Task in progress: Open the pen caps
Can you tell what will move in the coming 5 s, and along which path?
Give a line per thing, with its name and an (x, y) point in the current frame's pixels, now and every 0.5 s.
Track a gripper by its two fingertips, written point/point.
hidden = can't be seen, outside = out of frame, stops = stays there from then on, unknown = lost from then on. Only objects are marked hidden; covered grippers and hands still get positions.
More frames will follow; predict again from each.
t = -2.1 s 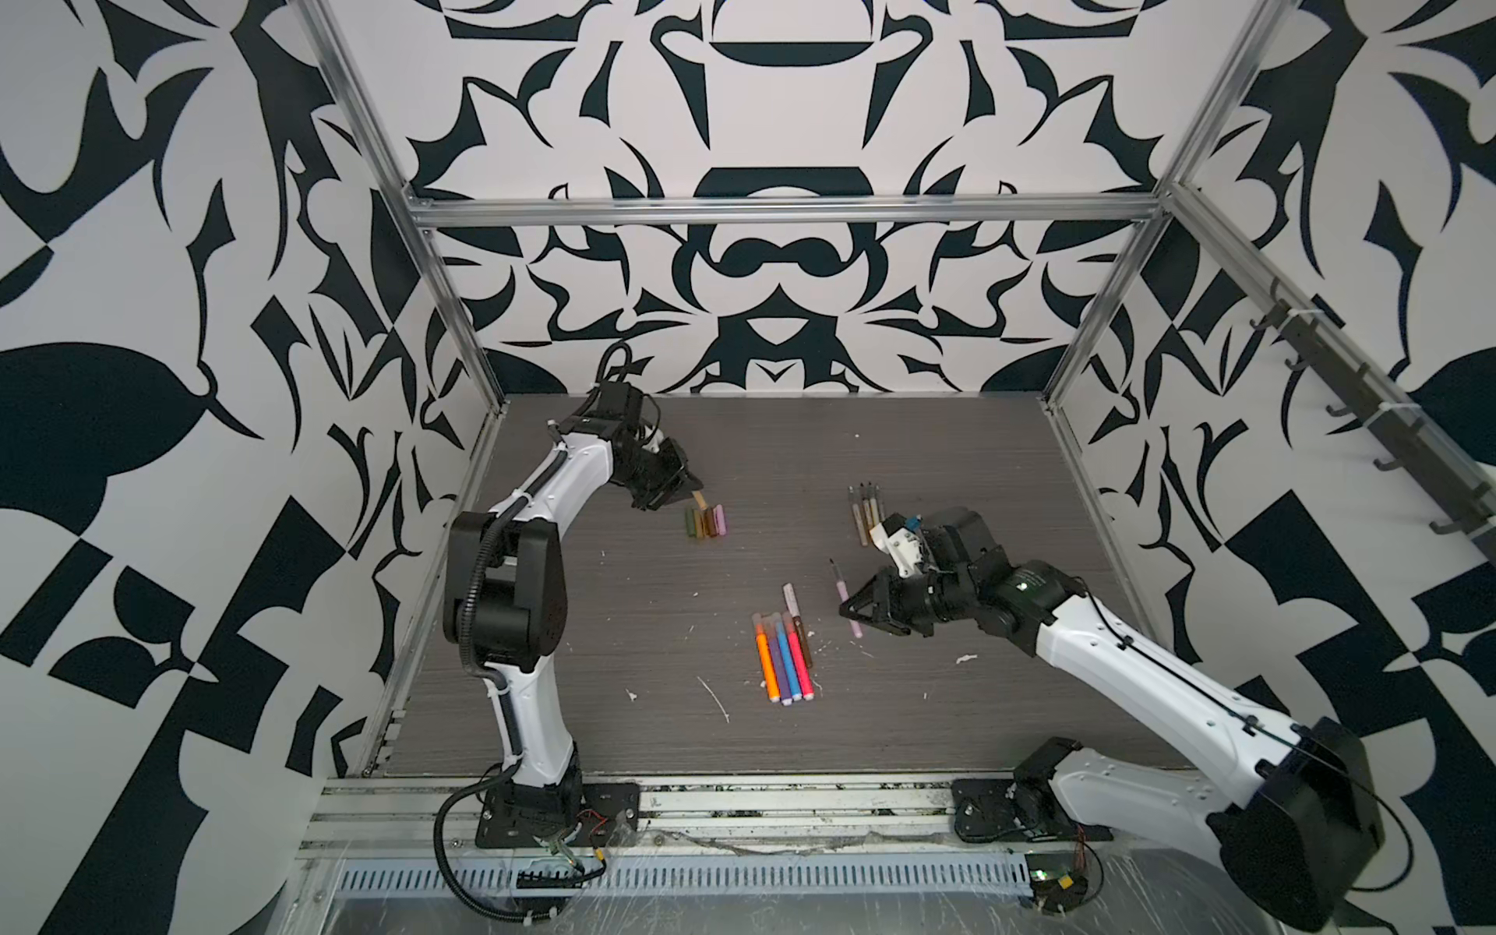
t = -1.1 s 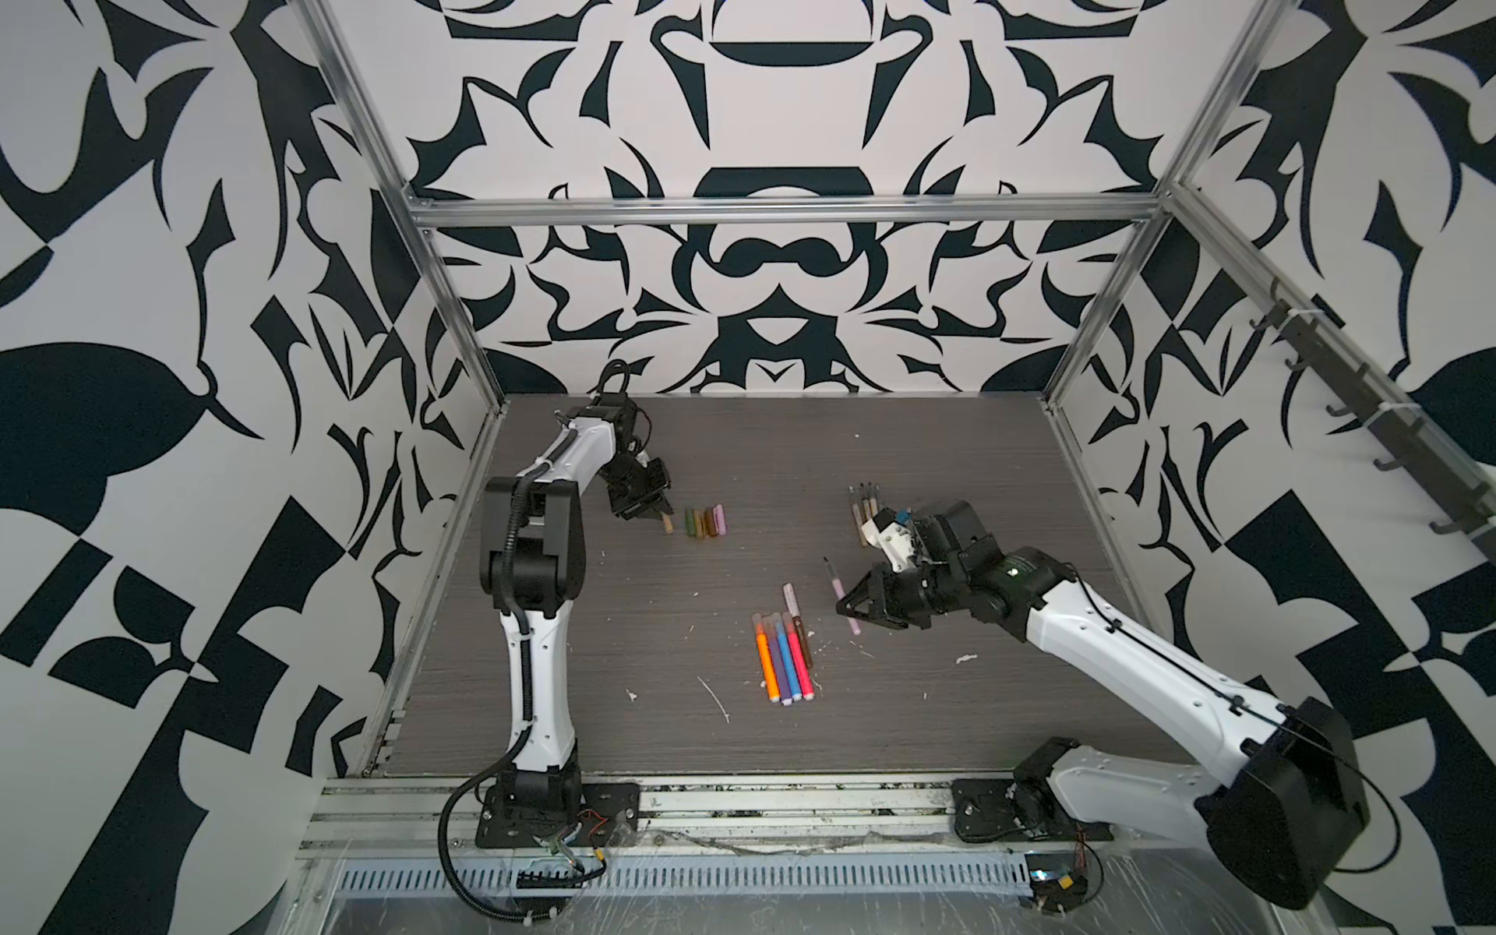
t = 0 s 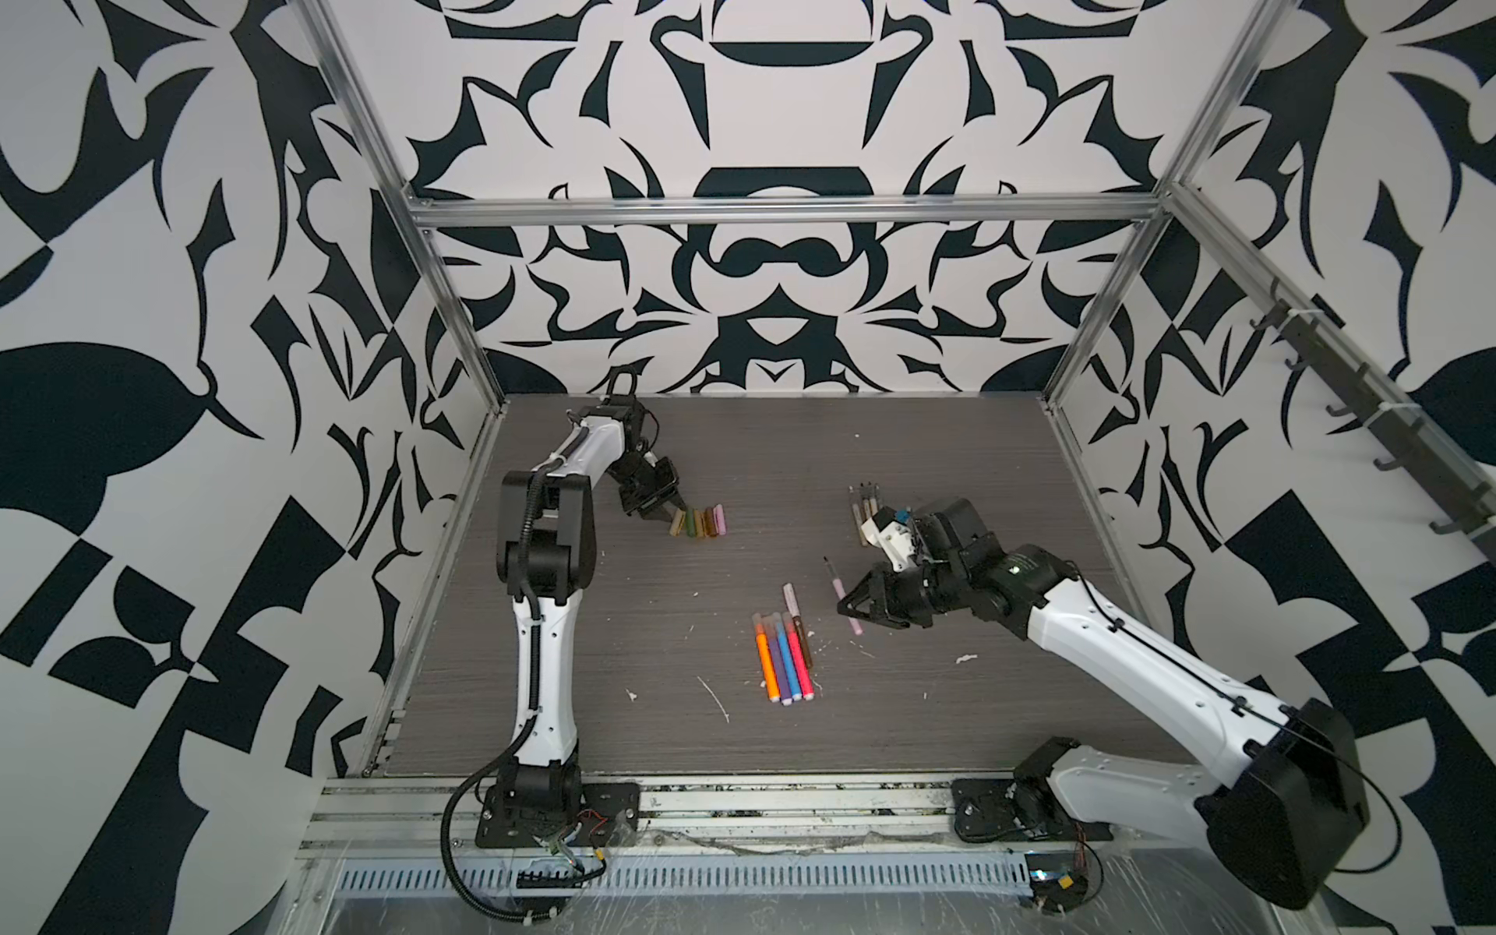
pale pink pen: (844, 596) (844, 596) (864, 568) (884, 539) (899, 517) stops
robot's left gripper: (673, 518)/(687, 509) (675, 518)/(691, 508) (676, 516)/(691, 506) (652, 491)/(669, 478) (602, 544)/(620, 530) (603, 575)/(621, 560) (607, 561)/(625, 546) stops
robot's right gripper: (839, 609)/(843, 610) (840, 608)/(843, 609) (853, 573)/(857, 574) (904, 522)/(907, 524) (896, 515)/(900, 517) (893, 517)/(897, 519) (890, 515)/(901, 521) (886, 513)/(897, 519) (885, 510)/(896, 517) (903, 501)/(913, 508) (895, 512)/(905, 520)

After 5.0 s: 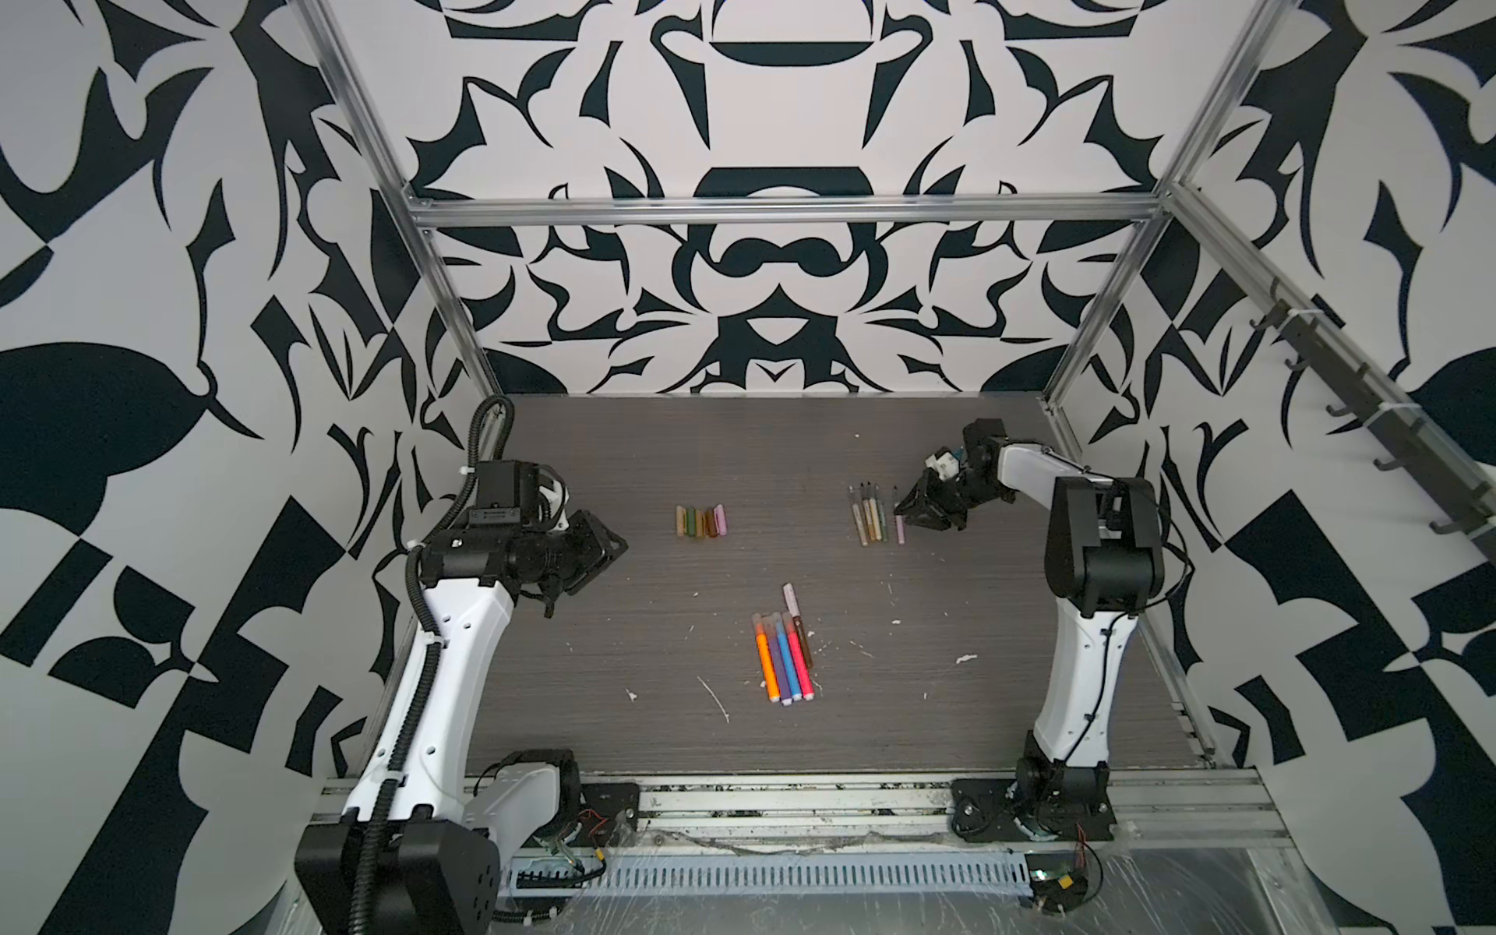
robot's left gripper: (608, 561)/(625, 546) (608, 561)/(625, 546) (607, 563)/(625, 548) (607, 563)/(625, 549) (609, 564)/(627, 549) (638, 548)/(656, 531) (792, 485)/(808, 468) (826, 506)/(839, 485) (850, 513)/(862, 491) stops

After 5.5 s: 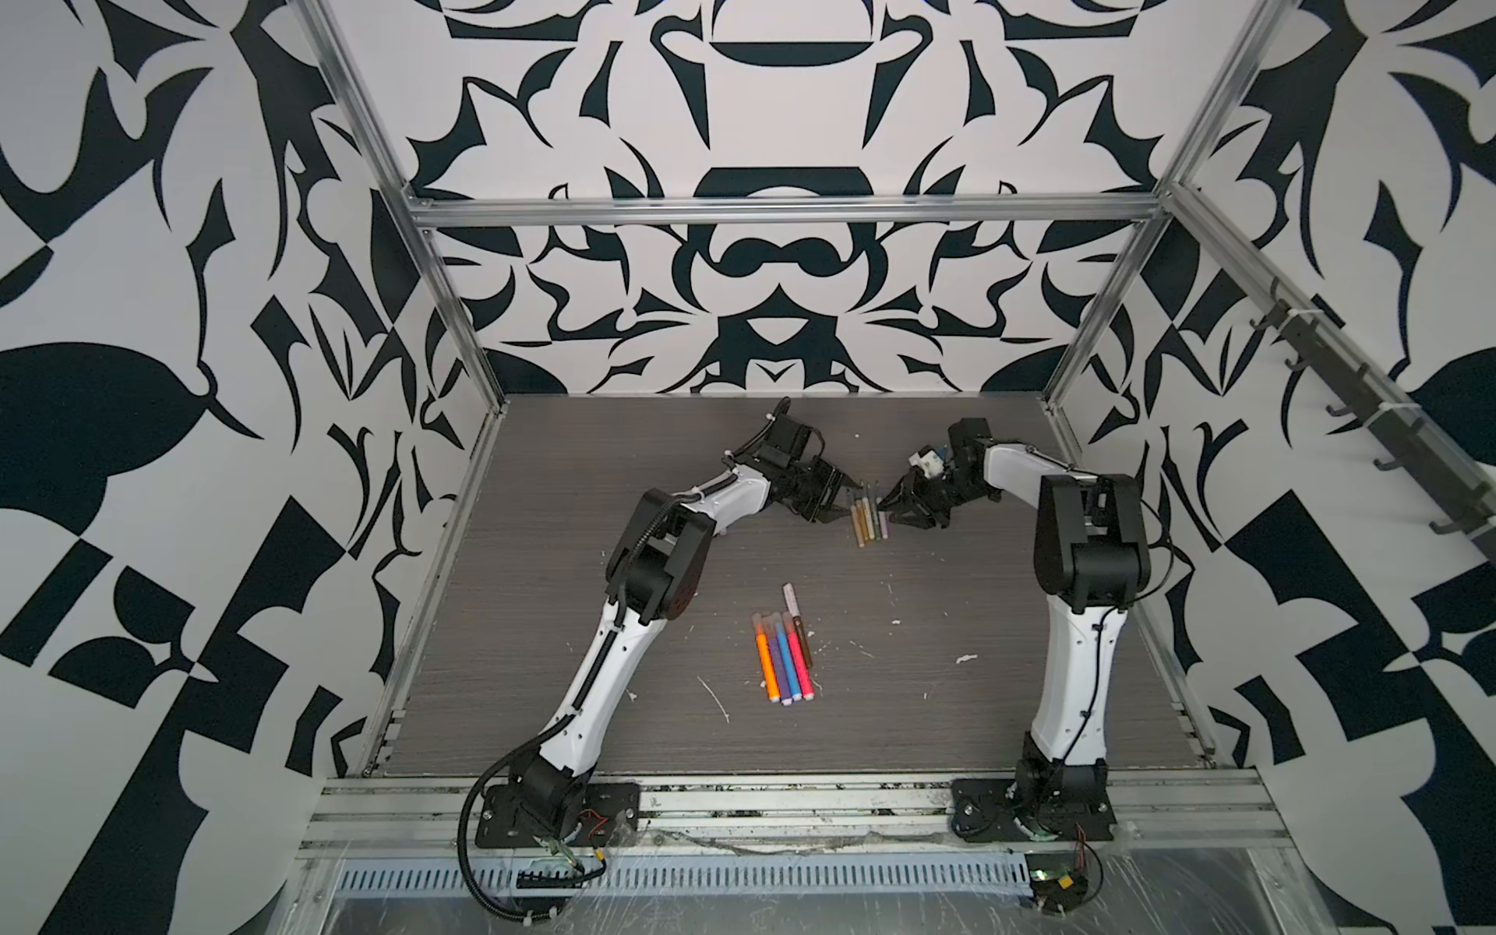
robot's left gripper: (850, 510)/(861, 488) (824, 497)/(834, 474) (765, 477)/(780, 454) (718, 507)/(737, 484) (714, 512)/(733, 490) (708, 513)/(727, 491) (708, 513)/(727, 490) (717, 464)/(729, 434) (673, 359)/(667, 315) (631, 428)/(622, 384) (640, 438)/(633, 396)
robot's right gripper: (877, 509)/(888, 518) (888, 490)/(899, 499) (816, 591)/(831, 592) (838, 659)/(855, 658) (821, 660)/(839, 657) (812, 657)/(829, 655) (805, 650)/(821, 648) (815, 645)/(830, 643) stops

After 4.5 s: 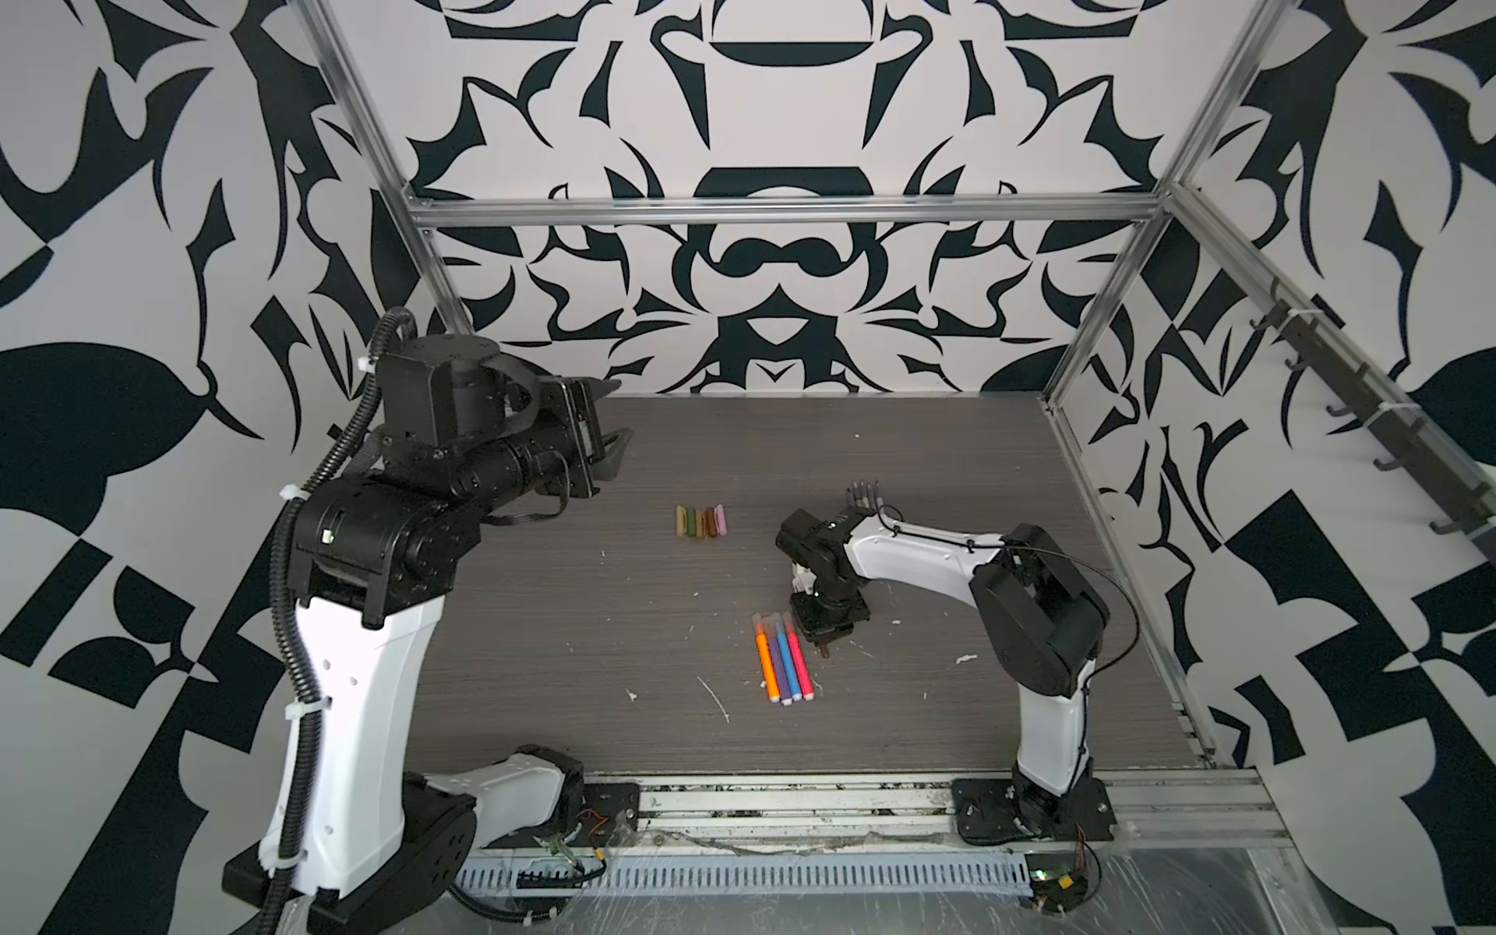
brown pen: (813, 622) (820, 622) (804, 563) (806, 557) (813, 547) (813, 538) (816, 528) stops
pale pink pen cap: hidden hidden (792, 533) (796, 523) (806, 510) (806, 500) (809, 496) (814, 484) stops
robot's left gripper: (631, 428)/(622, 384) (640, 438)/(633, 395) (682, 478)/(698, 449) (758, 484)/(778, 468) (791, 506)/(813, 494) (804, 498)/(820, 489) (816, 493)/(821, 490) stops
robot's right gripper: (819, 644)/(824, 643) (825, 642)/(829, 640) (808, 587)/(812, 586) (808, 588)/(812, 588) (813, 565)/(816, 566) (814, 556)/(817, 557) (817, 548)/(819, 549) stops

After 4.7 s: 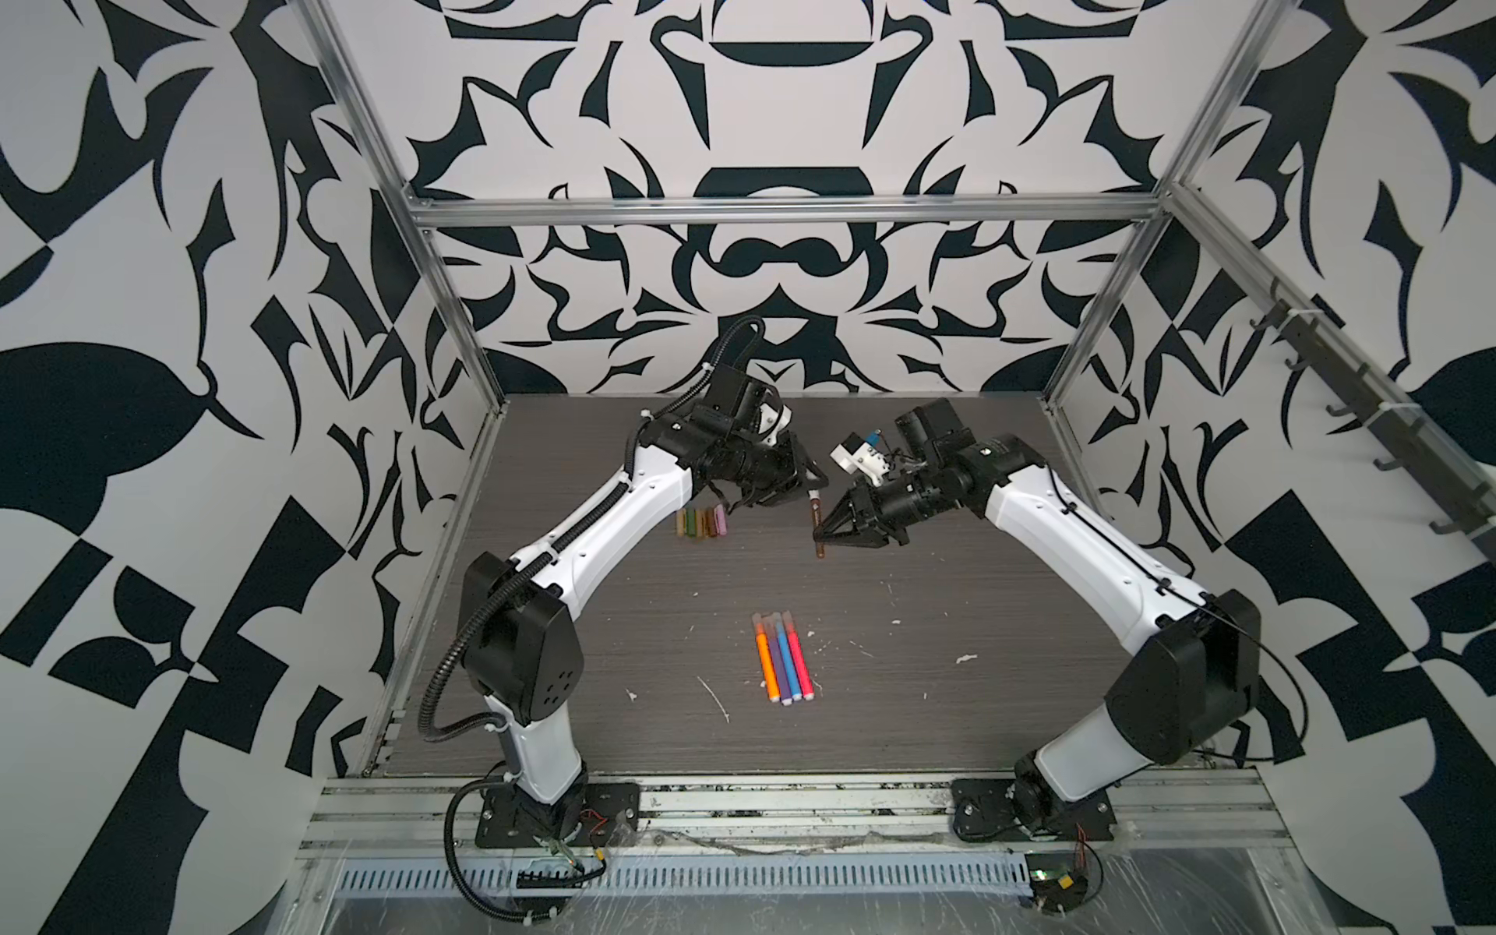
pale pink pen cap: (811, 482) (811, 482) (809, 482) (799, 482) (794, 470) (792, 467) (791, 467) (792, 467) (794, 467) (795, 467) (784, 434)
robot's left gripper: (818, 491)/(829, 484) (814, 489)/(824, 484) (816, 488)/(821, 485) (803, 483)/(808, 480) (796, 471)/(800, 466) (795, 474)/(799, 468) (794, 470)/(798, 464) (795, 470)/(799, 465) (798, 471)/(802, 465) (800, 471)/(804, 466) (795, 453)/(800, 448)
robot's right gripper: (815, 537)/(817, 539) (814, 538)/(817, 539) (813, 539)/(815, 540) (836, 492)/(848, 497) (821, 491)/(831, 497) (807, 498)/(816, 504) (807, 511)/(809, 513) (804, 509)/(811, 513) (800, 506)/(811, 514) (801, 505)/(805, 508) (801, 497)/(804, 499)

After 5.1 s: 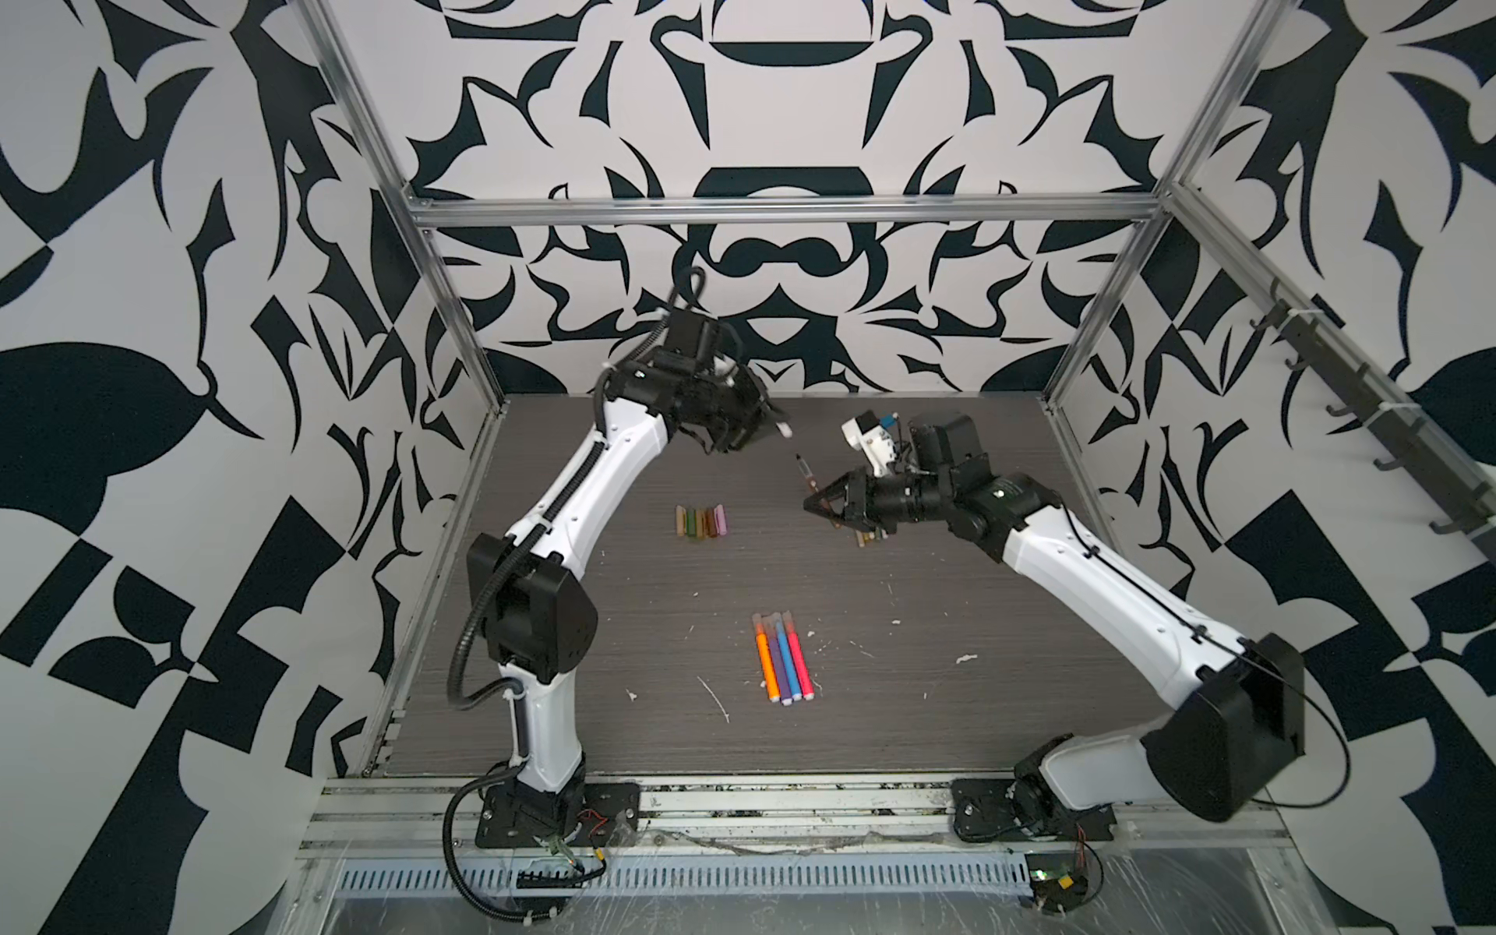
brown pen: (816, 491) (821, 517) (827, 536) (834, 526) (834, 525) (834, 524) (834, 524) (845, 515) (882, 499) (900, 519) (898, 513)
pale pink pen cap: (781, 425) (717, 463) (665, 497) (657, 517) (660, 519) stops
robot's left gripper: (780, 423)/(783, 418) (708, 429)/(713, 425) (665, 490)/(670, 489) (660, 514)/(665, 513) (663, 515)/(667, 514) (664, 519)/(670, 516) (664, 521)/(674, 517) (664, 521)/(675, 516) (652, 491)/(663, 486) (642, 495)/(650, 487) (633, 478)/(640, 469)
robot's right gripper: (804, 506)/(807, 508) (812, 553)/(816, 555) (816, 555)/(820, 556) (824, 542)/(828, 543) (825, 543)/(829, 544) (825, 541)/(829, 542) (825, 541)/(829, 542) (826, 541)/(829, 542) (879, 502)/(883, 504) (890, 530)/(893, 532) (892, 511)/(895, 512)

